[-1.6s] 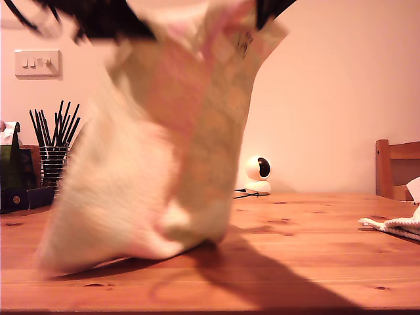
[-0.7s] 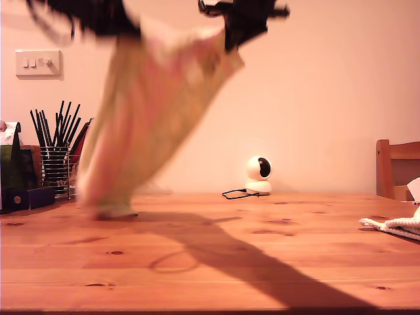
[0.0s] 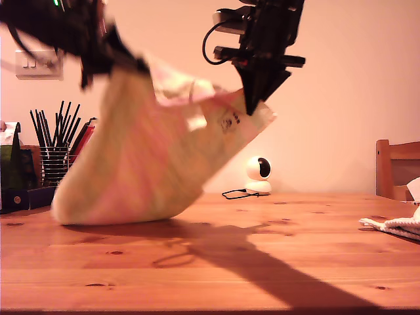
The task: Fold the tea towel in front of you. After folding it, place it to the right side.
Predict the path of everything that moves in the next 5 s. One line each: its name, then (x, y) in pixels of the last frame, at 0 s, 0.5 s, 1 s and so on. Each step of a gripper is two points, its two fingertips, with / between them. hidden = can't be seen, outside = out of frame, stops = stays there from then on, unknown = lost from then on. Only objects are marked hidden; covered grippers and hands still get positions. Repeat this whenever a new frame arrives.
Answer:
pastel striped tea towel: (151, 150) (150, 134) (151, 125) (188, 114) (211, 115) (219, 160) (236, 203) (234, 231) (220, 251) stops
robot's left gripper: (152, 74)/(152, 74) outside outside (181, 52)/(181, 52) (183, 29)/(183, 29) (194, 152)/(194, 152) (200, 179)/(200, 178) (205, 217)/(212, 200) (180, 225)/(193, 194) (154, 227)/(154, 227) (153, 223)/(153, 223)
robot's right gripper: (250, 114)/(251, 114) outside outside (275, 35)/(275, 35) (280, 24)/(281, 24) (282, 111)/(282, 111) (295, 166)/(296, 166) (297, 192)/(308, 195) (267, 135)/(283, 141) (242, 143)/(242, 143) (207, 180)/(207, 180)

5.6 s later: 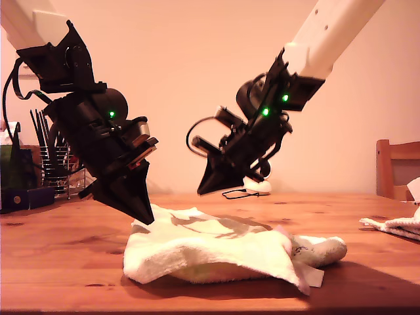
pastel striped tea towel: (220, 251) (222, 250) (236, 246) (257, 237) (261, 236) stops
robot's left gripper: (153, 224)/(153, 224) (150, 224)/(150, 224) (149, 221)/(149, 221) (167, 211)/(167, 210) (211, 206)/(212, 206) (223, 155)/(223, 155) (195, 107)/(196, 107) (192, 112)/(192, 112) (249, 151)/(252, 151) (243, 196)/(277, 199) (255, 220)/(295, 227)
robot's right gripper: (197, 193)/(197, 193) (213, 224)/(213, 225) (252, 222)/(252, 221) (291, 216)/(291, 216) (291, 210)/(291, 210) (280, 131)/(280, 131) (279, 88)/(279, 88) (293, 94)/(294, 94) (313, 101)/(313, 101) (312, 97)/(312, 97) (312, 97)/(312, 97)

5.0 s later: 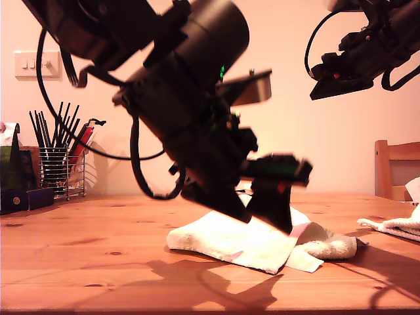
pastel striped tea towel: (261, 236) (261, 236) (261, 235) (265, 228) (262, 220) (254, 211) (228, 200) (225, 203) (229, 205) (221, 194) (217, 188)
robot's left gripper: (255, 220)/(295, 227) (261, 250)/(302, 267) (258, 258)/(275, 267) (260, 213)/(262, 213) (216, 165)/(217, 165) (193, 172)/(195, 171) (179, 135)/(180, 135) (176, 137)/(177, 136) (190, 136)/(191, 136) (183, 111)/(183, 111) (175, 103)/(174, 103)
robot's right gripper: (312, 97)/(312, 97) (312, 97)/(312, 97) (311, 97)/(312, 97) (307, 115)/(307, 114) (263, 143)/(273, 144) (276, 165)/(284, 162) (294, 173)/(301, 167) (243, 144)/(247, 137) (229, 153)/(231, 144) (204, 156)/(206, 145) (206, 149)/(209, 139)

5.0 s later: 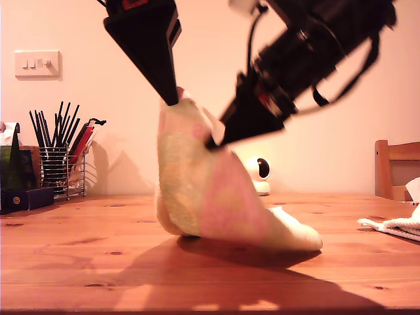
pastel striped tea towel: (217, 188) (205, 194) (211, 197) (207, 196) (187, 187) (187, 187) (201, 170) (210, 121) (213, 109) (207, 110) (194, 110)
robot's left gripper: (175, 103)/(174, 103) (155, 109)/(155, 109) (170, 105)/(170, 104) (177, 103)/(177, 103) (154, 55)/(153, 55) (124, 66)/(124, 66) (123, 68)/(124, 68) (143, 7)/(144, 8) (143, 4)/(145, 4) (137, 8)/(139, 9) outside
robot's right gripper: (206, 149)/(209, 139) (205, 147)/(207, 138) (202, 143)/(203, 133) (182, 155)/(182, 146) (169, 166)/(169, 165) (203, 170)/(203, 170) (254, 128)/(254, 127) (251, 22)/(251, 22) (243, 16)/(243, 16) (241, 15)/(242, 15) (230, 5)/(230, 5)

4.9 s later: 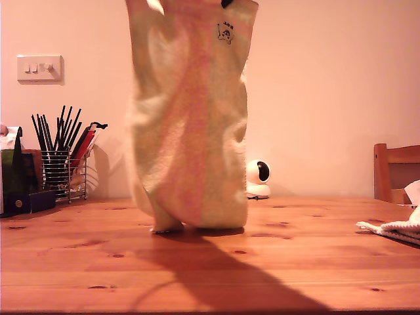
pastel striped tea towel: (192, 110) (204, 111) (217, 111) (213, 116) (182, 124) hidden (43, 125) (52, 132) (47, 138) (64, 142) (89, 137)
robot's left gripper: outside (99, 1)/(100, 1) outside outside outside outside outside outside stops
robot's right gripper: (232, 7)/(233, 7) (232, 26)/(232, 26) outside outside outside outside outside outside outside outside outside

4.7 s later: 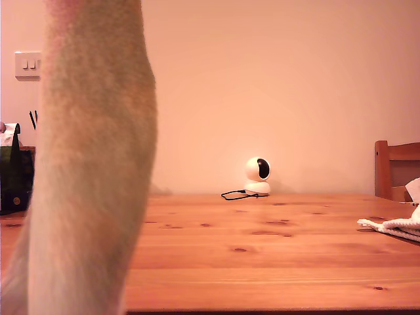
pastel striped tea towel: (89, 144) (89, 131) (138, 114) (188, 96) (215, 95) (207, 179) (213, 195) (224, 199) (233, 207) (240, 214) (240, 218)
robot's left gripper: outside outside outside (137, 7)/(139, 8) (133, 6)/(134, 7) (131, 133)/(132, 133) (118, 186)/(119, 186) (91, 176)/(92, 175) (63, 171)/(65, 169) (129, 154)/(130, 154) (147, 164)/(148, 164)
robot's right gripper: outside outside outside (245, 32)/(246, 31) (243, 19)/(244, 19) (247, 141)/(247, 141) (269, 183)/(270, 183) (298, 151)/(299, 151) (359, 206)/(360, 206) (309, 162)/(310, 162) (292, 182)/(292, 182)

